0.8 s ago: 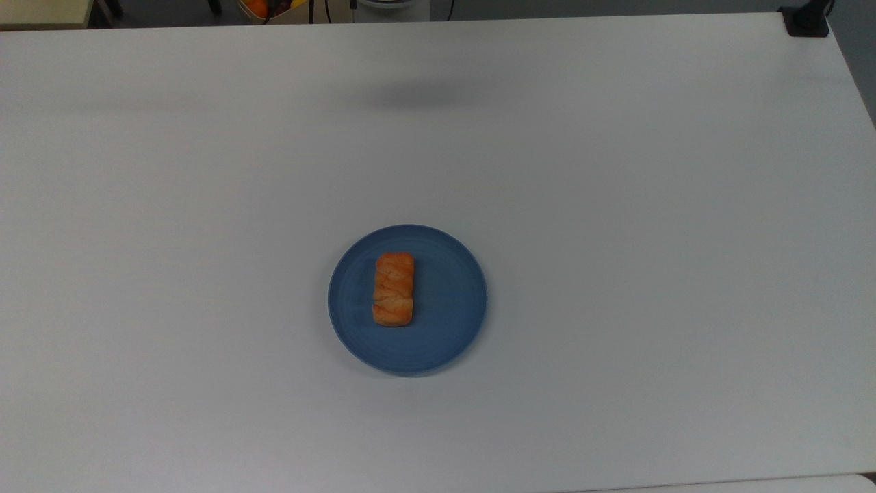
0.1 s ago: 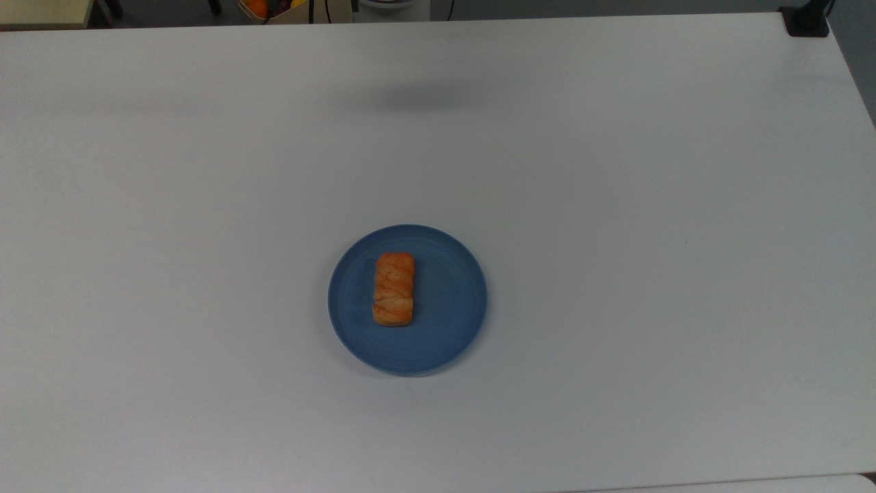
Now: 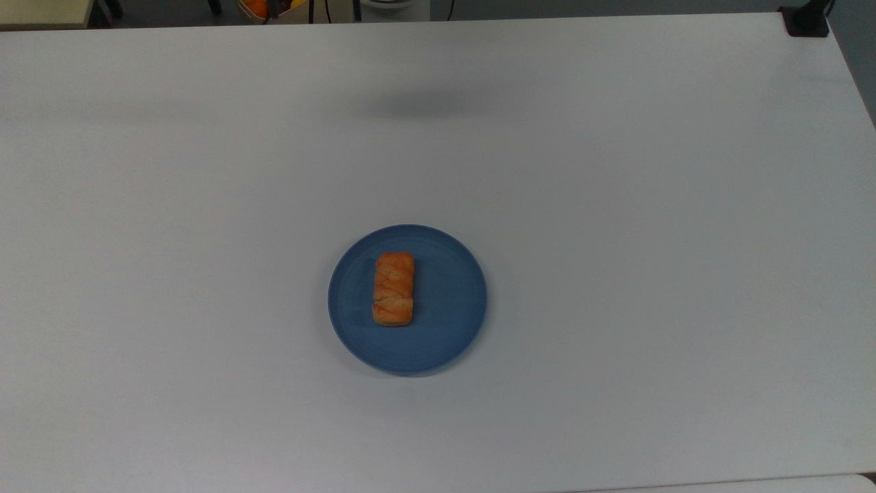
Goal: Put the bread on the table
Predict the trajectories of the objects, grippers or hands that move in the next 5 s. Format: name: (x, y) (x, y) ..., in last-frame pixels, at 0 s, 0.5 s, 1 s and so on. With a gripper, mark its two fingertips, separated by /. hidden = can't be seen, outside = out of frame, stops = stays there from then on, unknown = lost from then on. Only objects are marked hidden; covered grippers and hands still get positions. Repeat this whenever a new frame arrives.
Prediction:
golden-brown bread: (394, 289) (394, 289) (394, 289) (394, 289) (395, 289) (398, 292) (397, 284) (392, 244) (394, 182) (416, 125) (452, 96)
gripper: (279, 15)/(354, 17) (314, 118)/(387, 122) (359, 230)/(427, 234) (374, 284)/(437, 287) (371, 290)/(428, 293) (391, 297)/(410, 298) (392, 294)/(405, 295) (383, 240)/(398, 241) (381, 206)/(396, 207) (408, 119)/(423, 119) (446, 99)/(459, 99)

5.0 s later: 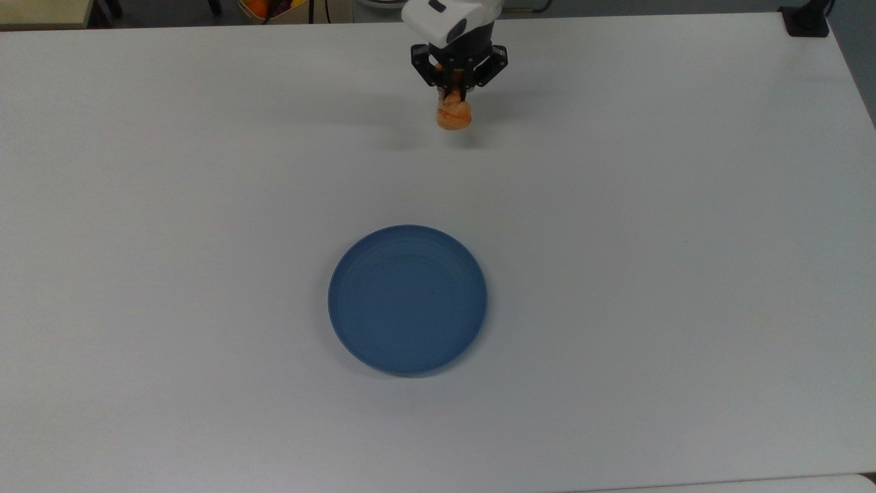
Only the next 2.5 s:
gripper: (447, 100)/(460, 100) (458, 105)/(471, 105) (446, 104)/(483, 104) (444, 93)/(498, 95) (418, 65)/(481, 68) (324, 17)/(399, 22)

